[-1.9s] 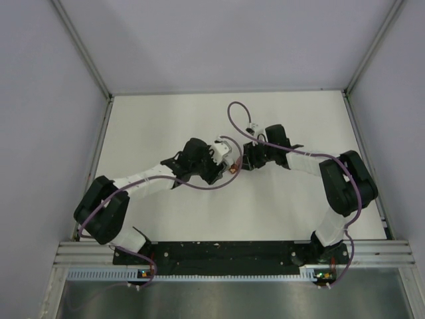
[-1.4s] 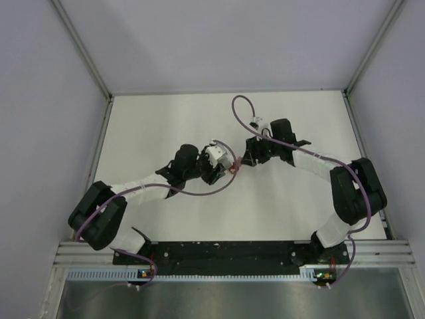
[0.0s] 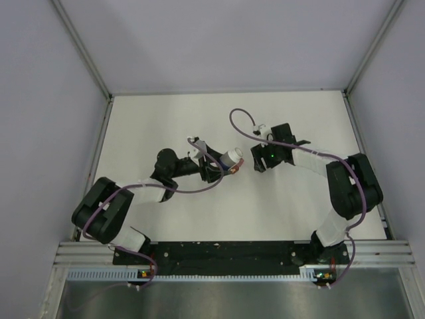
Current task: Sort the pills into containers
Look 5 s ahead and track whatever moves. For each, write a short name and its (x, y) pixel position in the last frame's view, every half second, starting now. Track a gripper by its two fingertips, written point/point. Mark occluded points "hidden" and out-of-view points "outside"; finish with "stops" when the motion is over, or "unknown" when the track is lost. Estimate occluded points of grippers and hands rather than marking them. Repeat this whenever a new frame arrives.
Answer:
white bottle cap: (264, 161) hidden hidden hidden (243, 150) (239, 153) (237, 153) stops
robot's right gripper: (255, 168)/(266, 161) (255, 168)/(263, 163) (256, 168)/(262, 164) (252, 143)/(256, 138) (244, 150)/(246, 145) (239, 157)/(240, 152) (237, 155)/(237, 150) (236, 153)/(236, 148) stops

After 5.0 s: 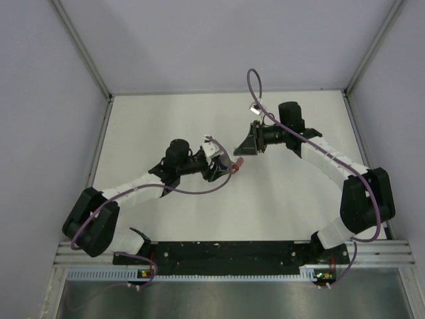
white pill bottle with blue label: (225, 161) (226, 158) (230, 160) (233, 165) (232, 167) (231, 166) (227, 160) (222, 156) (219, 151) (228, 155) (230, 166)
white bottle cap: (235, 152) (235, 150) (239, 154) (242, 161) (241, 162) (240, 162) (235, 154) (230, 150) (227, 146) (236, 150) (240, 162)
robot's left gripper: (224, 159)/(229, 170) (223, 155)/(229, 167) (227, 157)/(231, 169) (233, 167)/(232, 180) (232, 170)/(231, 182) (232, 169)/(231, 181) (225, 160)/(229, 172) (214, 155)/(221, 166) (214, 145)/(221, 156) (227, 156)/(230, 169) (230, 169)/(230, 181)
robot's right gripper: (234, 153)/(236, 151) (234, 158)/(237, 154) (241, 161)/(244, 150) (241, 169)/(243, 150) (241, 169)/(241, 155) (239, 166)/(240, 159) (233, 156)/(235, 151) (228, 152)/(231, 150) (232, 155)/(239, 149) (244, 160)/(247, 140) (240, 169)/(240, 150)

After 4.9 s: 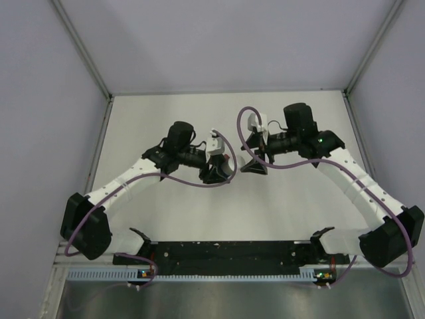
white pill bottle with blue label: (230, 166) (230, 167) (228, 165) (224, 157) (227, 152) (228, 159) (230, 166) (230, 169) (230, 169) (229, 164) (228, 157)
white bottle cap: (240, 161) (240, 163) (238, 160) (232, 150) hidden hidden (238, 162) (239, 165) (239, 164) hidden hidden
robot's left gripper: (230, 168)/(230, 181) (231, 171)/(230, 183) (229, 169)/(229, 181) (218, 156)/(223, 168) (217, 151)/(224, 162) (222, 151)/(227, 163) (230, 168)/(230, 180) (230, 171)/(230, 183) (230, 172)/(230, 184) (223, 165)/(225, 177) (216, 158)/(222, 169)
robot's right gripper: (240, 169)/(240, 150) (238, 170)/(238, 155) (235, 166)/(235, 159) (230, 154)/(233, 151) (228, 154)/(234, 152) (239, 155)/(243, 143) (241, 165)/(241, 145) (239, 170)/(239, 153) (239, 171)/(238, 162) (232, 164)/(234, 159) (229, 158)/(231, 155)

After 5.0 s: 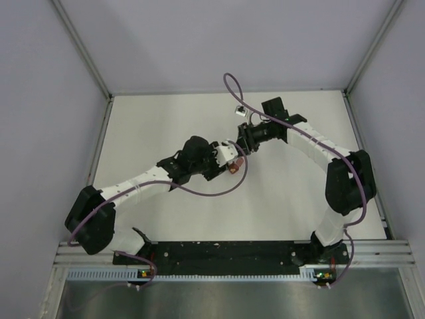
white pill bottle with blue label: (228, 156) (227, 154) (227, 156) (230, 165) (230, 168) (230, 170) (229, 167) (227, 161) (229, 155) (226, 154) (229, 163)
white bottle cap: hidden hidden (233, 153) (238, 161) (239, 164) (239, 165) (238, 164) hidden hidden (234, 150) (238, 158)
robot's left gripper: (216, 157)/(222, 169) (216, 150)/(223, 162) (220, 150)/(226, 162) (231, 168)/(231, 180) (231, 173)/(230, 185) (231, 173)/(231, 185) (225, 171)/(227, 183) (213, 160)/(219, 172) (213, 148)/(220, 160) (219, 150)/(225, 162) (230, 165)/(232, 177)
robot's right gripper: (229, 158)/(231, 155) (228, 158)/(233, 155) (240, 159)/(244, 145) (243, 166)/(244, 144) (241, 173)/(240, 154) (239, 171)/(238, 162) (234, 170)/(234, 163) (226, 162)/(228, 159) (227, 158)/(230, 156) (243, 156)/(246, 144) (241, 166)/(241, 147)

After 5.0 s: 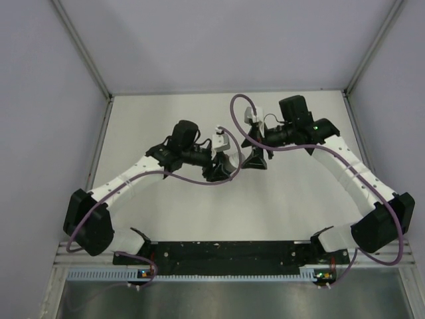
white pill bottle with blue label: (230, 163) (230, 168) (230, 168) (229, 166) (228, 165) (229, 162) (230, 161) (230, 161) (231, 161) (251, 154) (280, 155)
white bottle cap: (238, 159) (239, 163) (238, 162) (236, 161) (235, 160) (236, 155) (236, 154) (236, 154) (237, 154) (251, 147) hidden
robot's left gripper: (231, 166)/(232, 178) (232, 172)/(232, 183) (231, 172)/(231, 183) (226, 171)/(229, 182) (225, 168)/(228, 179) (227, 163)/(230, 174) (229, 162)/(232, 174) (231, 164)/(234, 176) (230, 162)/(234, 177) (222, 152)/(230, 171) (208, 144)/(221, 162)
robot's right gripper: (240, 166)/(241, 147) (238, 167)/(237, 151) (236, 167)/(236, 158) (232, 165)/(233, 158) (232, 163)/(232, 156) (232, 169)/(233, 156) (231, 169)/(233, 156) (231, 167)/(232, 159) (232, 167)/(234, 159) (251, 156)/(257, 148) (279, 156)/(288, 151)

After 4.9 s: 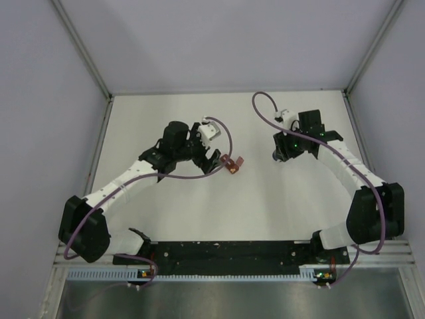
white pill bottle with blue label: (279, 154) (288, 157) stops
robot's left gripper: (208, 145)/(221, 162) (204, 144)/(218, 160) (204, 144)/(218, 160) (203, 146)/(217, 162) (199, 146)/(213, 161) (190, 140)/(208, 153) (192, 138)/(208, 151) (200, 135)/(211, 153) (203, 140)/(208, 160) (209, 138)/(209, 159) (222, 144)/(214, 163)
robot's right gripper: (278, 156)/(287, 150) (284, 159)/(294, 154) (284, 160)/(293, 155) (282, 161)/(297, 154) (279, 151)/(297, 142) (280, 134)/(302, 124) (272, 129)/(292, 120) (266, 140)/(284, 129) (261, 151)/(277, 139) stops

